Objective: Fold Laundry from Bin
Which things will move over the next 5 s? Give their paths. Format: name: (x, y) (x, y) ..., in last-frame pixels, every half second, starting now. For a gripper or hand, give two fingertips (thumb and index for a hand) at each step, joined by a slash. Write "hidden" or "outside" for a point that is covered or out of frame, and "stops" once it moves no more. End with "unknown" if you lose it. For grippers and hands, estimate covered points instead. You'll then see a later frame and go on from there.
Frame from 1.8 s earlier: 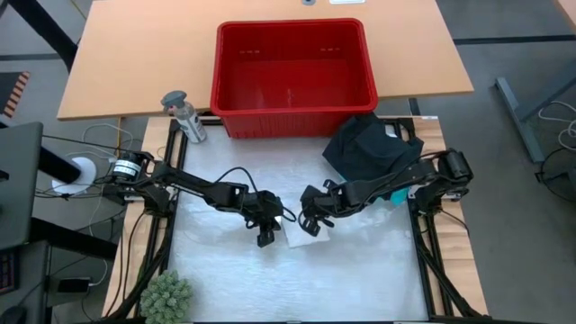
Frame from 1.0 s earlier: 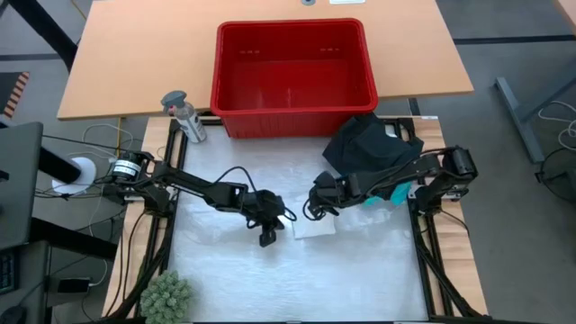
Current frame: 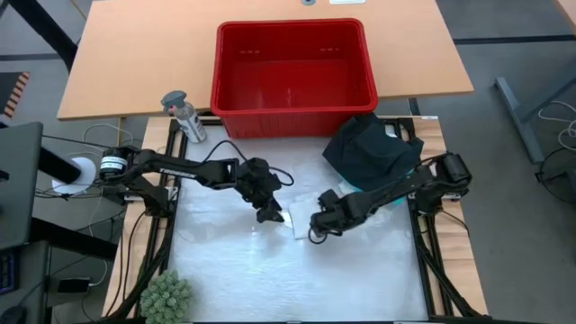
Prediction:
white cloth: (311, 215) (311, 212) (325, 182) (339, 153) (367, 123) (369, 146) (370, 152) (371, 155) (370, 156) (369, 160) (367, 160)
robot's left gripper: (282, 211)/(284, 221) (281, 210)/(283, 220) (282, 207)/(285, 217) (283, 202)/(285, 211) (284, 194)/(287, 203) (284, 190)/(288, 199) (284, 189)/(288, 198) (287, 186)/(291, 194) (286, 182)/(292, 190) (287, 179)/(293, 187) (294, 173)/(299, 180)
robot's right gripper: (322, 219)/(338, 209) (316, 220)/(328, 214) (308, 218)/(309, 217) (332, 165)/(333, 165) (372, 117)/(373, 117) (379, 155)/(380, 155) (379, 152)/(393, 152) (379, 136)/(384, 135) (365, 146)/(365, 146) (380, 159)/(381, 158) (380, 165)/(380, 165)

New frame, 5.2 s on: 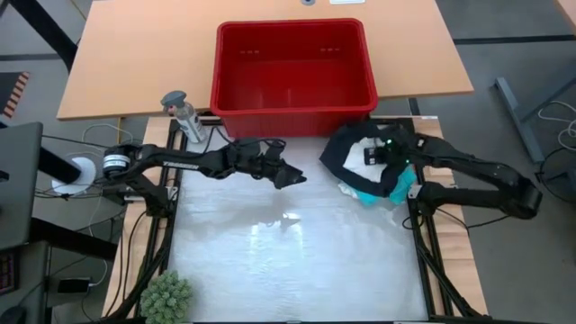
white cloth: (366, 159) (368, 159) (369, 159) (364, 160) (353, 168) (339, 182) stops
black garment: (365, 158) (367, 159) (367, 159) (361, 159) (351, 166) (340, 178) stops
teal garment: (381, 174) (381, 174) (381, 174) (378, 173) (370, 175) (361, 179) stops
light grey garment: (368, 174) (368, 174) (368, 174) (367, 173) (360, 174) (350, 178) stops
robot's left gripper: (302, 173)/(306, 179) (339, 164)/(341, 173) (370, 180)/(370, 180) (361, 176)/(361, 176) (330, 198)/(330, 198) (292, 179)/(292, 179) (260, 135)/(260, 135) (234, 130)/(234, 130) (227, 130)/(227, 130) (231, 124)/(231, 124) (239, 131)/(239, 131)
robot's right gripper: (373, 155)/(376, 155) (381, 138)/(384, 138) (384, 150)/(384, 150) (380, 159)/(381, 159) (372, 167)/(372, 167) (355, 177)/(355, 177) (365, 153)/(366, 153) (330, 167)/(336, 155) (321, 166)/(328, 152) (340, 144)/(340, 144) (326, 167)/(333, 154)

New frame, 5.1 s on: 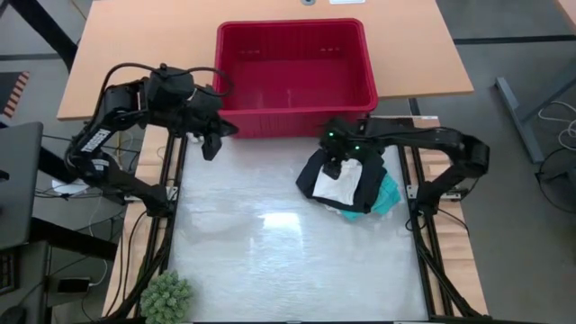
white cloth: (337, 181) (339, 179) (344, 175) (351, 165) (353, 163) (349, 166) (334, 176) (316, 187) (312, 189) (308, 191) (307, 192)
black garment: (340, 176) (344, 175) (349, 172) (357, 166) (362, 165) (359, 167) (342, 177) (323, 187) (319, 187) stops
teal garment: (361, 180) (361, 180) (361, 180) (360, 179) (361, 180) (358, 181) (342, 189) (329, 195) stops
light grey garment: (350, 178) (351, 178) (351, 176) (353, 174) (354, 173) (351, 174) (335, 183) (321, 190) (319, 191) stops
robot's left gripper: (238, 130)/(238, 130) (234, 129)/(234, 129) (233, 123)/(233, 123) (242, 124)/(242, 124) (293, 145)/(294, 147) (298, 165)/(300, 166) (294, 170)/(296, 172) (259, 180)/(262, 183) (263, 170)/(268, 167) (264, 189)/(269, 187) (276, 192)/(281, 189)
robot's right gripper: (323, 168)/(330, 154) (322, 157)/(323, 154) (353, 135)/(353, 135) (375, 142)/(376, 141) (379, 153)/(389, 148) (378, 159)/(389, 156) (354, 174)/(362, 173) (335, 175)/(343, 174) (327, 166)/(336, 164) (347, 173)/(355, 171) (346, 182)/(354, 178)

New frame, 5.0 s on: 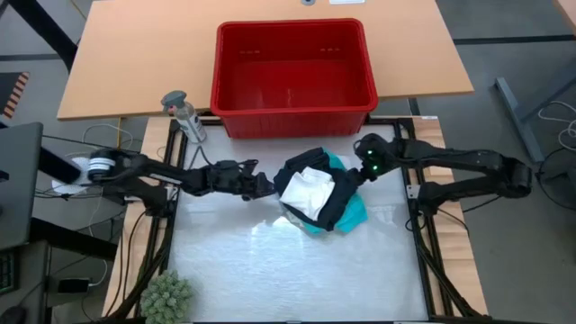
white cloth: (307, 192) (306, 191) (305, 191) (305, 184) (302, 177) (299, 171) (299, 158) (297, 164) (294, 171) stops
black garment: (315, 187) (312, 188) (310, 189) (307, 183) (304, 178) (301, 173) (301, 161) (301, 166) stops
teal garment: (326, 195) (323, 197) (321, 198) (315, 196) (307, 196) (303, 192) (305, 181) (307, 183) (310, 185) stops
light grey garment: (317, 192) (314, 192) (311, 193) (307, 191) (302, 190) (298, 189) (296, 185) (299, 185) (302, 185) (304, 184) (306, 180)
robot's left gripper: (276, 192)/(281, 189) (282, 201)/(288, 197) (271, 207)/(280, 208) (280, 189)/(290, 190) (289, 196)/(297, 194) (292, 188)/(293, 187) (292, 176)/(293, 175) (282, 182)/(289, 182) (270, 190)/(283, 191) (284, 196)/(298, 196) (291, 196)/(293, 196)
robot's right gripper: (346, 182)/(354, 178) (341, 194)/(351, 189) (339, 196)/(349, 191) (335, 193)/(345, 189) (318, 202)/(326, 200) (316, 187)/(318, 187) (319, 174)/(320, 173) (326, 176)/(327, 175) (325, 176)/(326, 176) (324, 179)/(325, 178) (315, 181)/(316, 181)

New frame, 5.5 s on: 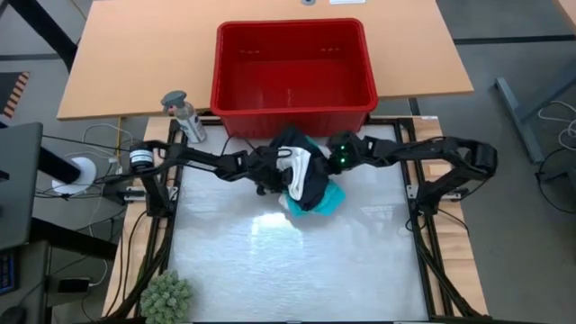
white cloth: (293, 170) (283, 151) (275, 126) (261, 79) (257, 57) (263, 61) (269, 64) (276, 64) (286, 60) (277, 68) (268, 75)
black garment: (301, 167) (295, 149) (290, 125) (276, 80) (272, 60) (276, 63) (281, 66) (286, 68) (290, 67) (285, 71) (282, 75)
teal garment: (312, 179) (313, 166) (310, 145) (296, 105) (289, 85) (288, 85) (288, 85) (289, 85) (289, 84) (290, 87) (291, 90)
light grey garment: (308, 177) (308, 165) (306, 146) (293, 108) (285, 88) (285, 87) (284, 87) (284, 90) stops
hand on the left: outside outside outside outside outside outside (248, 264)/(229, 264) (247, 264)/(224, 264) (243, 260)/(219, 261) (238, 258)/(214, 258) (235, 256)/(211, 256)
hand on the right: outside outside outside outside outside outside (317, 262)/(337, 258) (325, 254)/(347, 250) (333, 248)/(357, 245) (324, 253)/(347, 249) (300, 267)/(320, 260)
robot's left gripper: (295, 191)/(297, 190) (296, 179)/(297, 177) (293, 156)/(294, 153) (274, 107)/(276, 105) (274, 66)/(275, 64) (275, 72)/(276, 70) (265, 86)/(269, 84) (264, 90)/(271, 85) (264, 74)/(270, 70) (260, 63)/(267, 58) (259, 59)/(266, 55)
robot's right gripper: (312, 173)/(313, 173) (310, 159)/(310, 159) (306, 133)/(306, 133) (292, 97)/(293, 96) (280, 49)/(280, 49) (293, 62)/(294, 62) (295, 76)/(297, 76) (304, 62)/(312, 64) (310, 53)/(317, 55) (308, 47)/(315, 49) (278, 46)/(282, 46)

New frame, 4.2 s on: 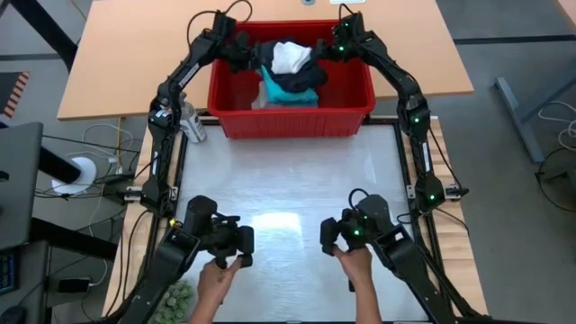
white cloth: (291, 58) (268, 75) (267, 76) (275, 77) (280, 77) stops
black garment: (291, 66) (282, 75) (282, 75) (286, 75) stops
hand on the left: (240, 258)/(216, 259) (237, 257)/(212, 257) (233, 255)/(210, 256) (233, 255)/(209, 256) (233, 255)/(208, 256) (219, 268)/(198, 264) (205, 280)/(187, 271) outside outside outside outside
hand on the right: (334, 248)/(358, 245) (318, 257)/(339, 251) (288, 274)/(307, 265) (302, 261)/(320, 257) (308, 257)/(327, 253) (338, 271)/(357, 262) (367, 284)/(386, 272) outside outside outside outside
robot's left gripper: (263, 67)/(270, 62) (261, 61)/(267, 57) (258, 59)/(265, 55) (258, 59)/(265, 55) (257, 59)/(264, 55) (261, 59)/(267, 55) (252, 24)/(254, 29) (228, 28)/(228, 44) (240, 33)/(239, 49) (268, 66)/(264, 78) (256, 120)/(252, 130)
robot's right gripper: (310, 53)/(317, 55) (298, 37)/(303, 39) (272, 52)/(277, 51) (279, 75)/(281, 75) (294, 79)/(296, 79) (300, 50)/(302, 50) (328, 26)/(328, 24) (391, 70)/(390, 65) (379, 140)/(375, 136) (407, 166)/(403, 161) (377, 158)/(375, 154)

